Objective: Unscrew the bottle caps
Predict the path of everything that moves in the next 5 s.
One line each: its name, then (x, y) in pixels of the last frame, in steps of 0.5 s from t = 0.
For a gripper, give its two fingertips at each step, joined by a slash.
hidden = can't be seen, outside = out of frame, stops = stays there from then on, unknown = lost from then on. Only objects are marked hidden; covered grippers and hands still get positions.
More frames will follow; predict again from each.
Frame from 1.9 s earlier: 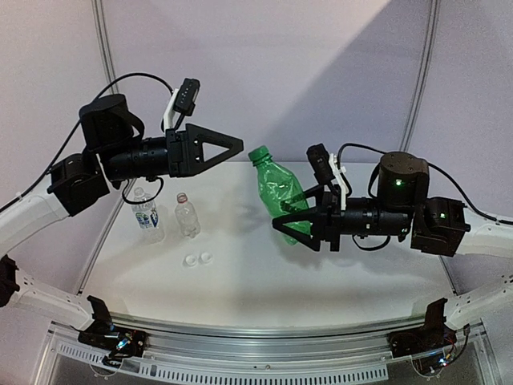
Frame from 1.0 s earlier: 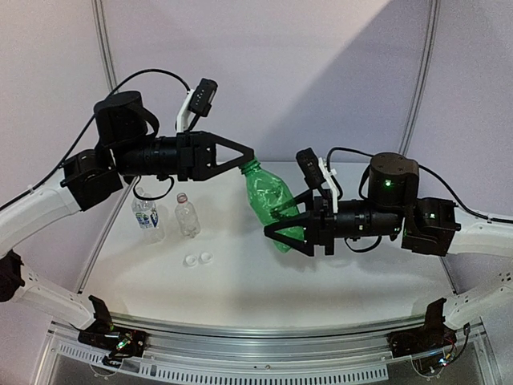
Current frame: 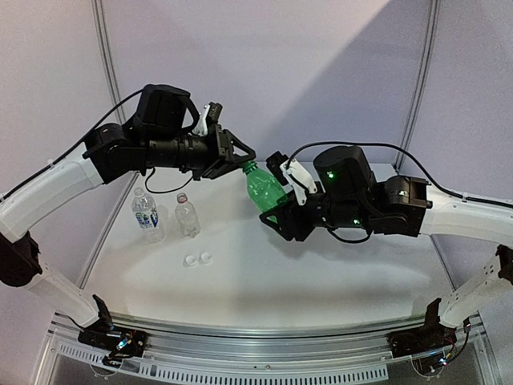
green plastic bottle: (267, 192) (278, 192) (286, 194) (284, 200) (281, 202) (279, 205) (278, 202) (278, 187) (281, 193) (285, 194) (287, 198)
green bottle cap: (248, 161) (258, 158) (264, 153) (260, 153) (257, 153) (254, 156) (254, 154) (257, 145) (261, 154) stops
robot's left gripper: (247, 162)/(255, 157) (228, 159)/(252, 140) (199, 156)/(212, 146) (219, 144)/(222, 143) (238, 148)/(242, 150) (251, 147)/(253, 149) (256, 146)/(257, 147) (257, 148)/(264, 143) (255, 158)/(271, 148) (222, 144)/(244, 130) (225, 146)/(235, 149)
robot's right gripper: (263, 216)/(279, 203) (272, 218)/(288, 204) (277, 217)/(290, 203) (273, 227)/(277, 211) (273, 229)/(276, 213) (269, 232)/(272, 217) (268, 230)/(272, 215) (271, 212)/(285, 199) (273, 216)/(288, 203) (278, 211)/(292, 197) (277, 232)/(283, 216)

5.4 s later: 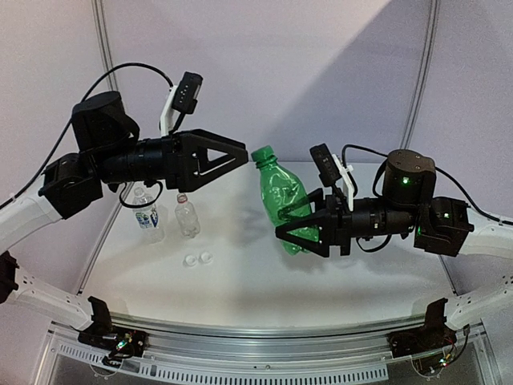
green plastic bottle: (287, 203) (283, 201) (280, 198) (279, 200) (282, 201) (287, 198) (290, 199) (291, 203) (291, 206) (292, 200) (294, 180)
green bottle cap: (262, 153) (262, 155) (262, 157) (263, 161) (267, 162) (272, 155) (276, 154) (277, 151) (277, 153) (280, 147) (283, 136)
robot's left gripper: (244, 147)/(246, 155) (259, 154)/(261, 159) (262, 145)/(265, 145) (262, 167)/(269, 164) (267, 169)/(273, 167) (264, 167)/(277, 163) (251, 151)/(263, 150) (261, 145)/(263, 151) (278, 145)/(280, 149) (284, 146)/(284, 148) (284, 128)/(293, 127)
robot's right gripper: (277, 233)/(279, 216) (273, 237)/(274, 220) (266, 217)/(274, 203) (270, 224)/(285, 210) (272, 227)/(286, 214) (274, 217)/(287, 203) (276, 228)/(286, 212) (275, 232)/(277, 214) (276, 236)/(276, 218) (275, 234)/(278, 216) (278, 197)/(294, 183)

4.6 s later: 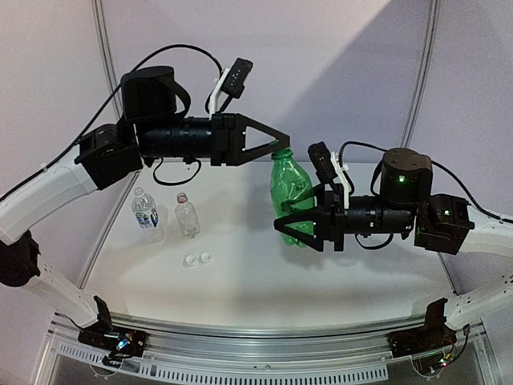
green plastic bottle: (293, 197) (295, 174) (295, 176) (311, 188) (309, 213) (301, 216) (298, 215) (291, 206) (282, 190) (283, 194) (287, 202)
green bottle cap: (281, 145) (284, 132) (283, 136) (300, 144) (295, 162) (285, 164) (281, 162) (276, 158) (269, 149) (266, 148) (256, 143)
robot's left gripper: (286, 140)/(289, 142) (284, 129)/(293, 128) (277, 131)/(304, 130) (241, 123)/(259, 127) (259, 139)/(260, 153) (276, 151)/(274, 164) (284, 158)/(284, 167) (284, 158)/(283, 162) (269, 147)/(277, 144) (265, 152)/(275, 148) (249, 144)/(260, 137)
robot's right gripper: (276, 223)/(282, 207) (280, 196)/(297, 183) (281, 199)/(297, 185) (293, 210)/(307, 195) (293, 245)/(293, 224) (286, 249)/(284, 228) (283, 247)/(281, 227) (279, 244)/(279, 225) (268, 212)/(282, 199) (270, 215)/(285, 202) (279, 229)/(294, 216)

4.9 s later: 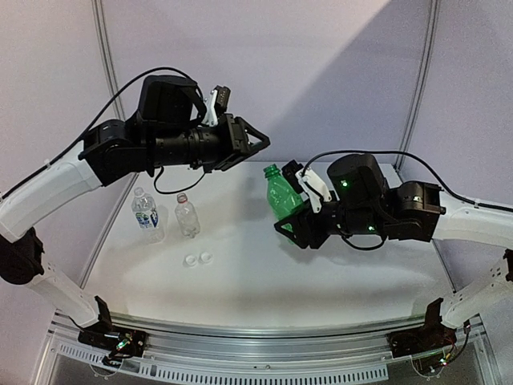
green plastic bottle: (286, 201) (290, 205) (297, 201) (298, 201) (298, 201) (298, 201) (299, 201) (300, 202) (300, 203) stops
green bottle cap: (261, 144) (242, 147) (219, 193) (205, 220) (195, 245) (194, 259) (197, 269) (199, 276) stops
robot's left gripper: (256, 148)/(267, 141) (239, 147)/(249, 140) (214, 195)/(225, 192) (200, 225)/(211, 224) (187, 246)/(198, 245) (187, 261)/(198, 259) (194, 270)/(205, 269) (192, 276)/(205, 275) (194, 266)/(208, 265) (209, 230)/(224, 229) (237, 189)/(251, 188)
robot's right gripper: (277, 226)/(292, 213) (280, 230)/(296, 217) (287, 225)/(303, 211) (288, 226)/(303, 212) (287, 225)/(303, 211) (287, 225)/(303, 212) (288, 226)/(303, 212) (289, 226)/(304, 212) (291, 228)/(306, 214) (296, 227)/(310, 213) (284, 232)/(293, 216)

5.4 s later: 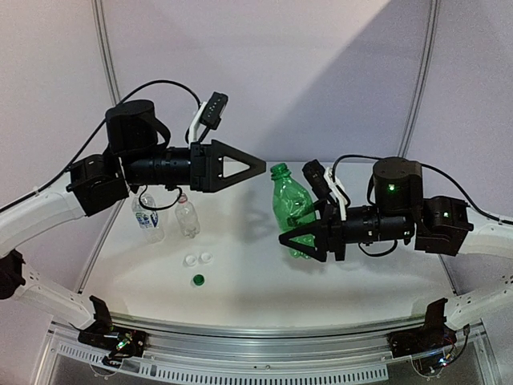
green plastic bottle: (294, 212) (290, 215) (286, 217) (281, 217) (266, 215) (248, 210) (241, 208) (239, 217) (238, 223) stops
robot's left gripper: (258, 167)/(264, 167) (280, 175)/(288, 177) (281, 181)/(284, 182) (278, 180)/(282, 182) (265, 181)/(271, 183) (243, 175)/(252, 177) (243, 180)/(253, 184) (242, 190)/(251, 193) (237, 202)/(245, 206) (234, 202)/(245, 207) (227, 195)/(247, 203)
robot's right gripper: (281, 239)/(288, 223) (276, 245)/(283, 228) (274, 246)/(281, 229) (268, 248)/(283, 222) (269, 236)/(290, 214) (294, 218)/(322, 202) (314, 210)/(344, 198) (323, 209)/(354, 199) stops

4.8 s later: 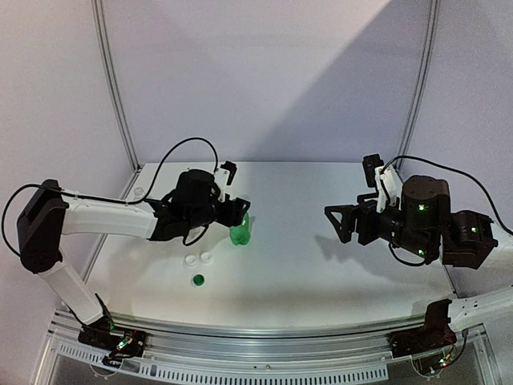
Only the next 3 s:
robot's left gripper: (228, 197)/(248, 204) (221, 190)/(250, 202) (201, 165)/(234, 177) (146, 160)/(180, 166) (113, 190)/(146, 194) (106, 206)/(138, 207) (104, 219)/(134, 219)
robot's right gripper: (326, 210)/(358, 198) (327, 209)/(359, 197) (322, 195)/(354, 183) (297, 195)/(326, 182) (291, 226)/(320, 213) (287, 233)/(314, 220) (286, 235)/(313, 221)

